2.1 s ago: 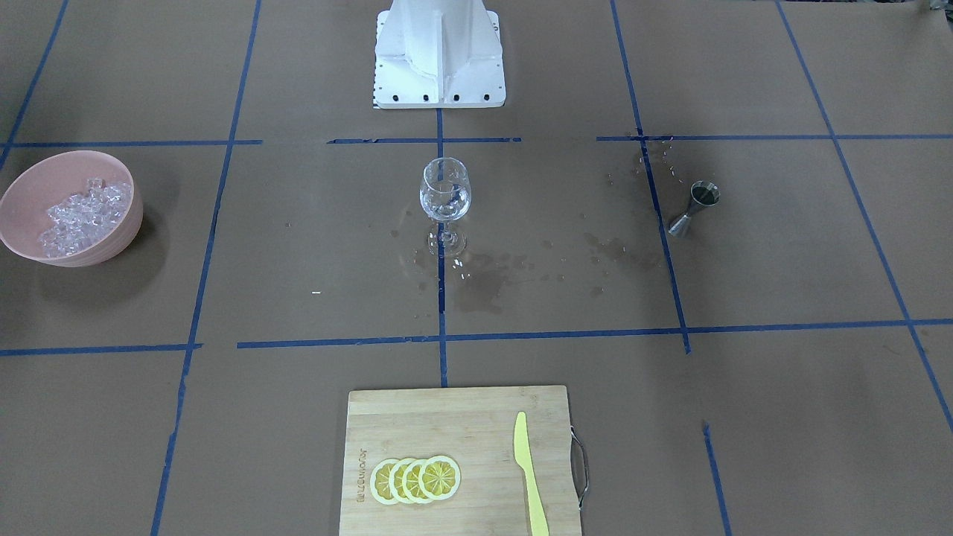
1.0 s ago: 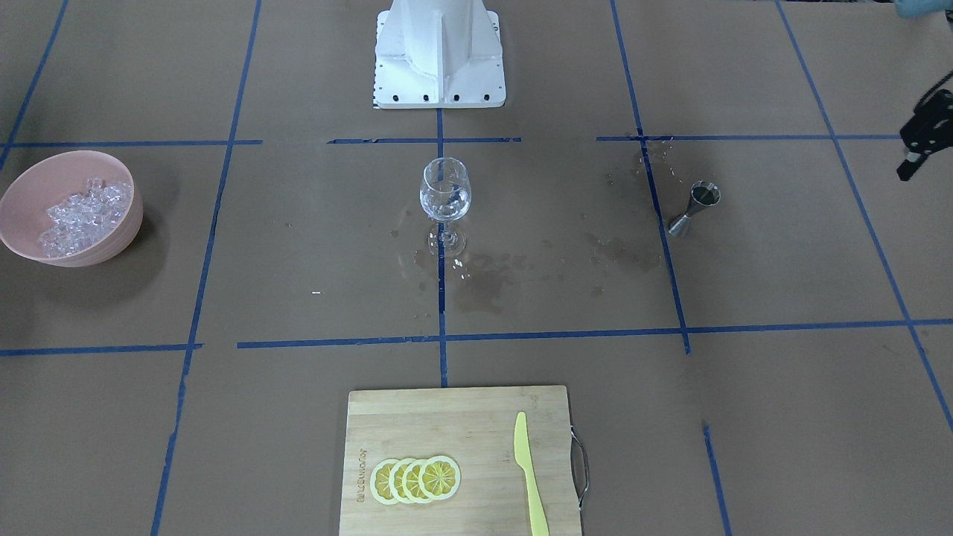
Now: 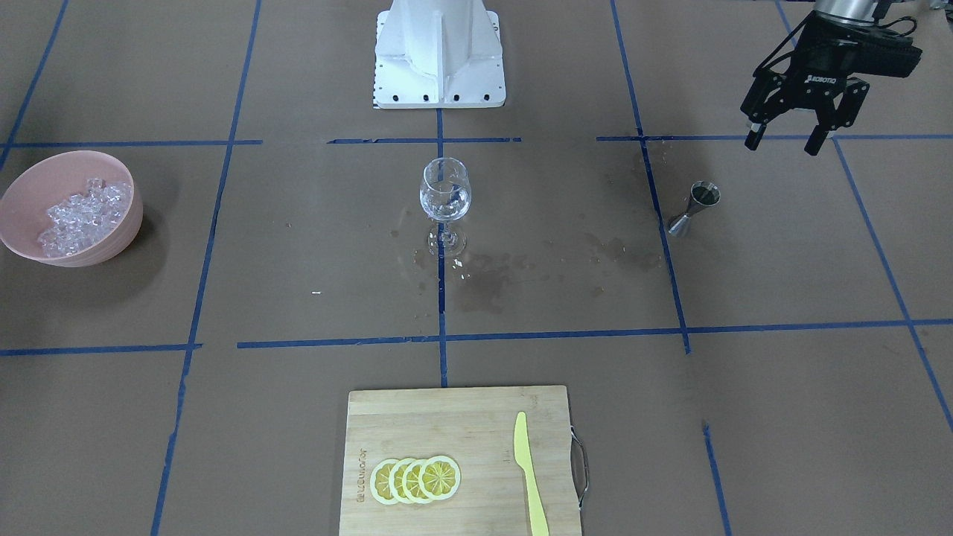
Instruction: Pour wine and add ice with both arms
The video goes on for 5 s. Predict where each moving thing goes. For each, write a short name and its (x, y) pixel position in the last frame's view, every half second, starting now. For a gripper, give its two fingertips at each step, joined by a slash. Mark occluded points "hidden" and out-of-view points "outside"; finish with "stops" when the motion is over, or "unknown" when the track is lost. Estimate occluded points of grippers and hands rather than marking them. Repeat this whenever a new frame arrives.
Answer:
robot's left gripper: (809, 154)/(753, 149) (774, 150)/(721, 150) (733, 146)/(684, 150) (695, 150)/(647, 161) (693, 166)/(647, 179) (702, 179)/(658, 193) (698, 191)/(657, 205) (713, 201)/(672, 216) (715, 207)/(677, 221) (710, 214)/(678, 226) (711, 219)/(686, 230)

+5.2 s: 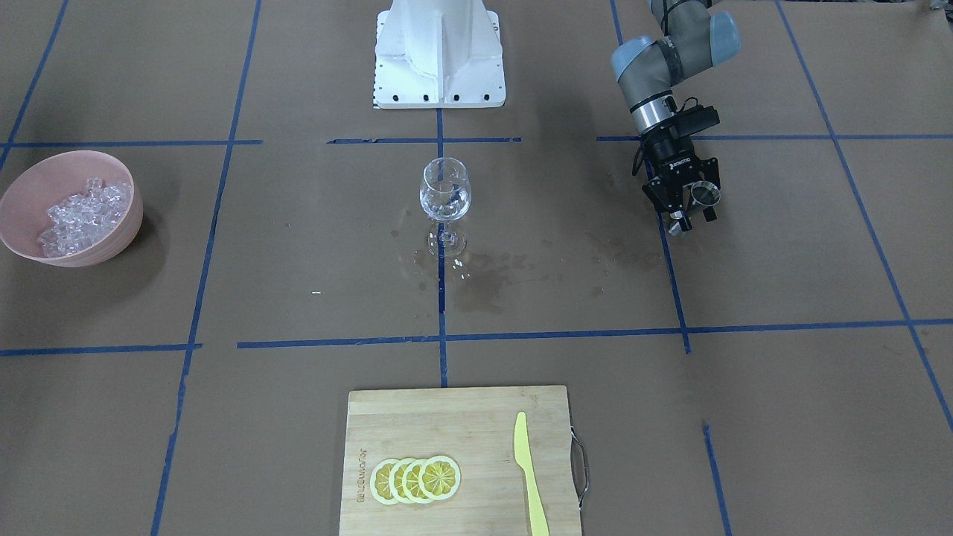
steel jigger: (694, 207) (690, 206) (685, 206) (681, 205) (653, 202) (639, 200) (629, 198) (622, 196) (616, 192) (587, 184) (557, 175)
robot's left gripper: (713, 220)/(687, 230) (705, 226)/(694, 230) (706, 224)/(696, 228) (689, 228)/(679, 231) (660, 230)/(648, 233) (646, 230)/(633, 232) (637, 230)/(622, 233) (628, 230)/(613, 231) (625, 228)/(610, 229) (594, 220)/(577, 221) (566, 223)/(551, 224)

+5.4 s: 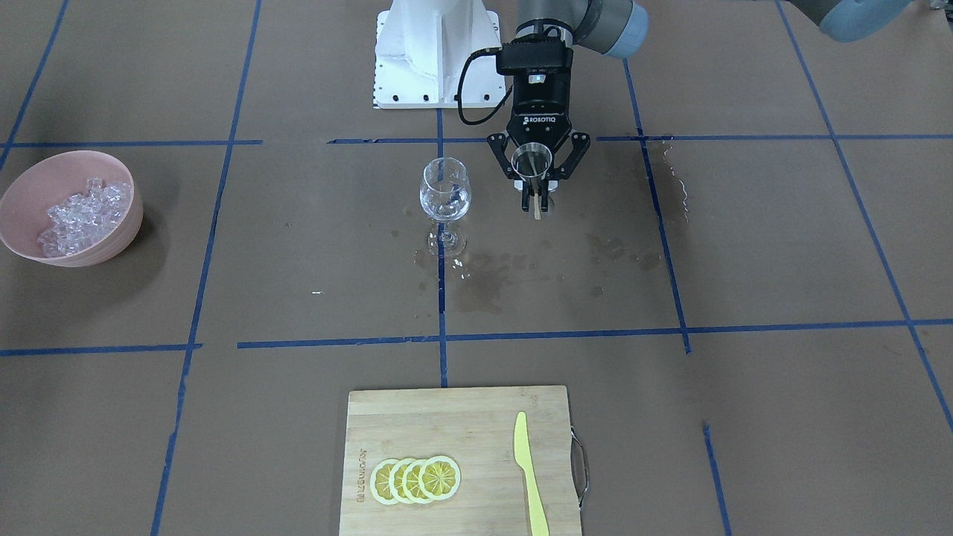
steel jigger: (532, 168) (519, 166) (507, 164) (502, 161) (499, 160) (495, 159) (492, 158) (493, 157) (495, 156) stops
robot's left gripper: (543, 211)/(528, 211) (527, 205)/(513, 204) (516, 195)/(503, 195) (511, 192)/(499, 192) (503, 195)/(491, 195) (499, 190)/(489, 192) (498, 185)/(490, 188) (500, 182)/(493, 186) (502, 180)/(497, 184) (504, 174)/(501, 180) (505, 172)/(503, 178)
robot's right gripper: outside outside outside outside outside (12, 195)/outside (23, 198)/outside (36, 197)/outside (41, 197)/outside (47, 199)/outside (49, 202)/outside

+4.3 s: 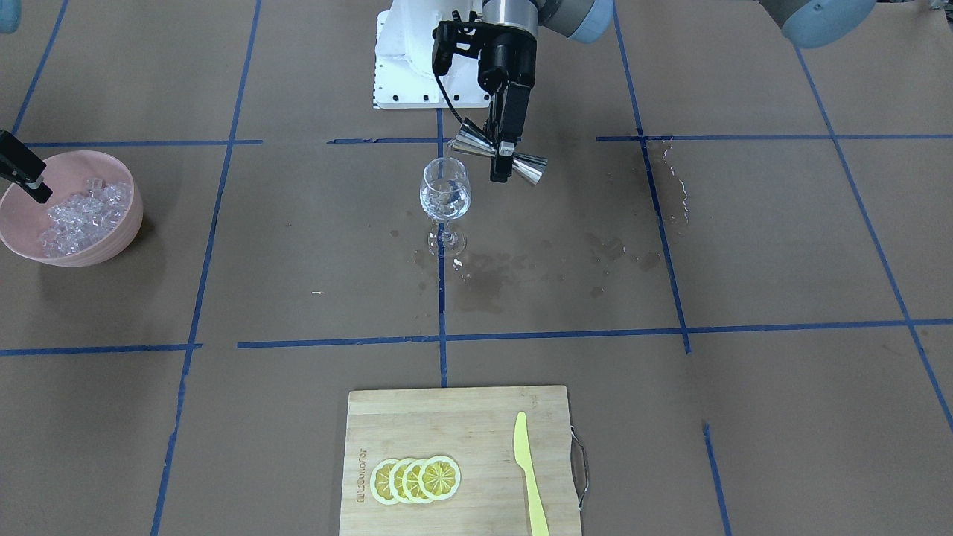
steel jigger: (496, 155) (497, 152) (500, 149) (514, 141) (528, 133) (544, 131) (562, 134) (586, 143) (610, 154) (629, 161) (638, 162)
robot's left gripper: (503, 177)/(500, 182) (505, 173)/(503, 178) (505, 173)/(503, 178) (503, 161)/(496, 167) (527, 155)/(515, 159) (547, 159)/(532, 159) (565, 165)/(549, 163) (585, 178)/(570, 175) (604, 189)/(589, 186) (630, 192)/(616, 190) (640, 194)/(626, 192)
robot's right gripper: (46, 199)/outside (49, 200)/outside (53, 203)/outside (55, 202)/outside (53, 200)/outside (69, 204)/(10, 201) (77, 206)/(18, 203) (84, 206)/(26, 202) (89, 209)/(31, 204) (90, 213)/(37, 208) (92, 217)/(46, 213)

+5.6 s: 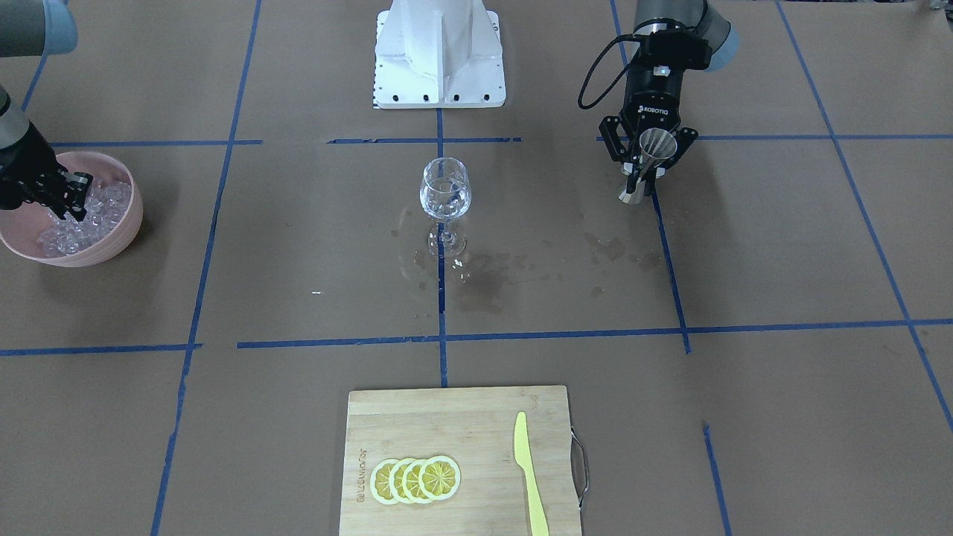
steel jigger: (648, 164) (663, 171) (679, 178) (694, 186) (713, 195) (713, 198) (710, 200) (707, 202) stops
clear ice cube: (74, 214) (79, 204) (84, 193) (89, 182) (103, 174) (120, 168) (137, 163) (154, 158) (161, 156) (166, 155) (172, 154)
robot's left gripper: (646, 195)/(632, 193) (645, 195)/(632, 192) (671, 200)/(658, 198) (691, 213)/(680, 212) (710, 222)/(700, 222) (727, 229)/(716, 229) (711, 225)/(700, 225) (707, 226)/(697, 227) (706, 227)/(695, 227) (706, 226)/(692, 227) (709, 224)/(688, 226)
robot's right gripper: (84, 218)/(67, 217) (82, 209)/(69, 208) (85, 196)/(72, 196) (95, 179)/(83, 180) (110, 173)/(97, 175) (131, 163)/(118, 166) (151, 160)/(139, 163) (164, 156)/(153, 159) (171, 154)/(159, 157) (173, 153)/(162, 157) (182, 151)/(170, 155)

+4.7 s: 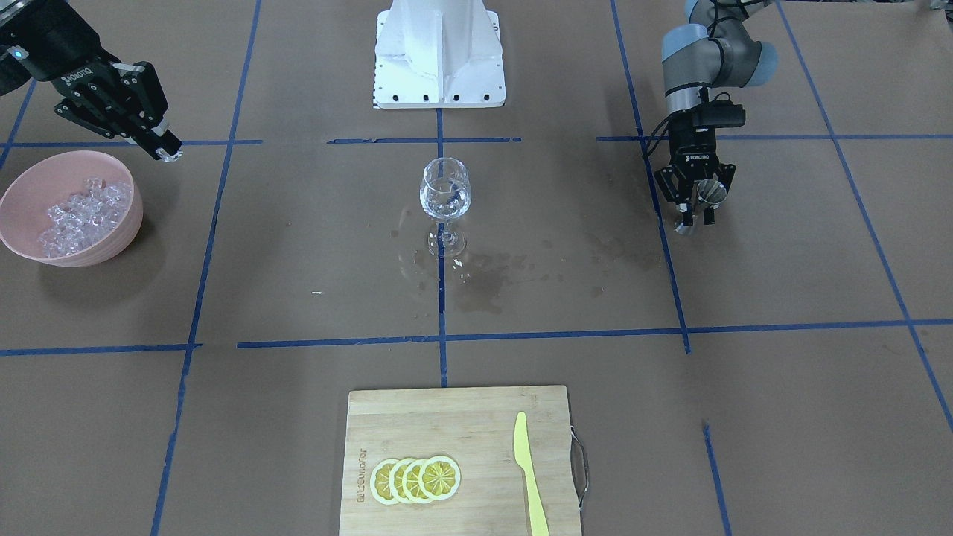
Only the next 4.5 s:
clear ice cube: (168, 155) (174, 153) (180, 152) (182, 152) (184, 152) (234, 146) (293, 140) (342, 143) (385, 152) (424, 161)
robot's left gripper: (708, 225)/(690, 226) (713, 220)/(684, 222) (732, 211)/(682, 215) (718, 206)/(669, 207) (720, 177)/(670, 173) (702, 144)/(652, 138) (698, 118)/(647, 112) (736, 119)/(681, 110) (784, 127)/(724, 115) (827, 128)/(762, 117)
robot's right gripper: (178, 152)/(166, 156) (184, 150)/(173, 154) (188, 149)/(177, 153) (188, 150)/(177, 154) (190, 149)/(179, 154) (230, 142)/(219, 147) (296, 132)/(284, 138) (368, 135)/(356, 141) (405, 151)/(393, 156) (432, 158)/(420, 162)

